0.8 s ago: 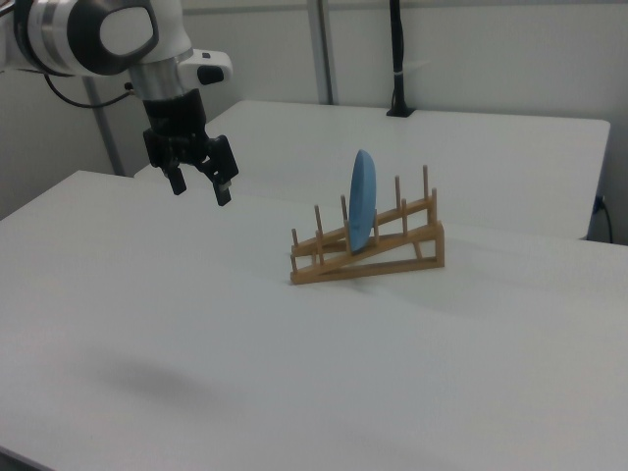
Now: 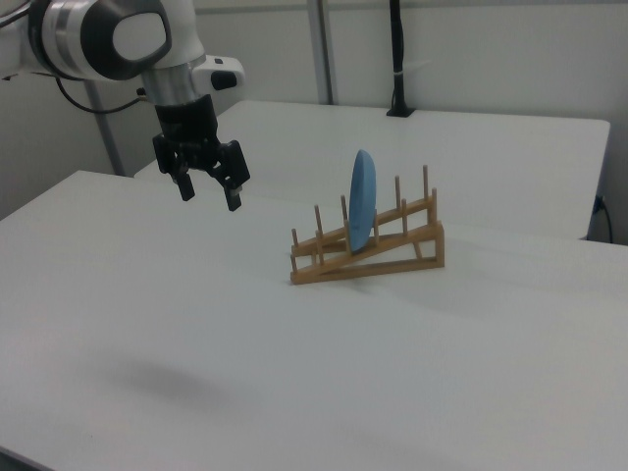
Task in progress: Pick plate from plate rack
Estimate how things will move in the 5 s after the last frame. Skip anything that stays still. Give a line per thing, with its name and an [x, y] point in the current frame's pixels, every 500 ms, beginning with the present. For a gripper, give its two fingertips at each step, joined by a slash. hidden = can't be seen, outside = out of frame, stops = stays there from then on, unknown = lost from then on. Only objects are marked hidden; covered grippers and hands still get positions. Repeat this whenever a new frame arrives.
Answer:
blue plate: [362, 200] [362, 200] [362, 200] [362, 200] [362, 200] [362, 200] [362, 200] [363, 194] [364, 175] [361, 153] [327, 160]
gripper: [235, 207]/[192, 199] [260, 183]/[217, 176] [311, 152]/[271, 150] [345, 159]/[319, 160] [365, 170]/[345, 171] [375, 185]/[356, 186] [374, 188]/[363, 189] [372, 189]/[369, 190] [381, 170]/[379, 170] [382, 146]/[380, 146] [350, 155]/[349, 154]

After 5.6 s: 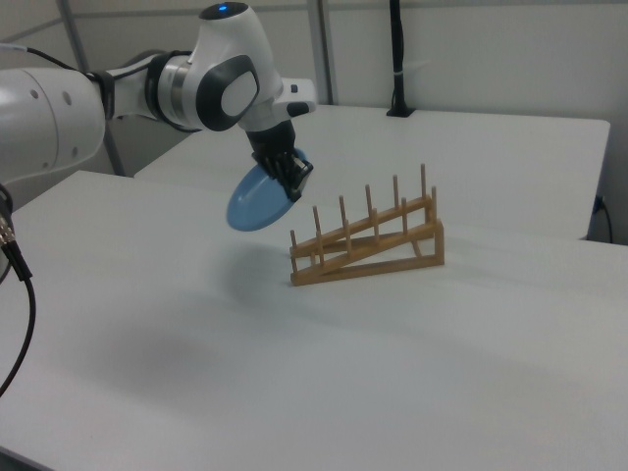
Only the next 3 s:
blue plate: [266, 190] [238, 238] [210, 286] [210, 308] [212, 328] [214, 340] [214, 340]
gripper: [297, 199]/[296, 198] [268, 236]/[266, 235] [264, 278]/[261, 278] [265, 321]/[263, 321] [273, 335]/[266, 335] [294, 304]/[255, 304] [288, 244]/[240, 242]

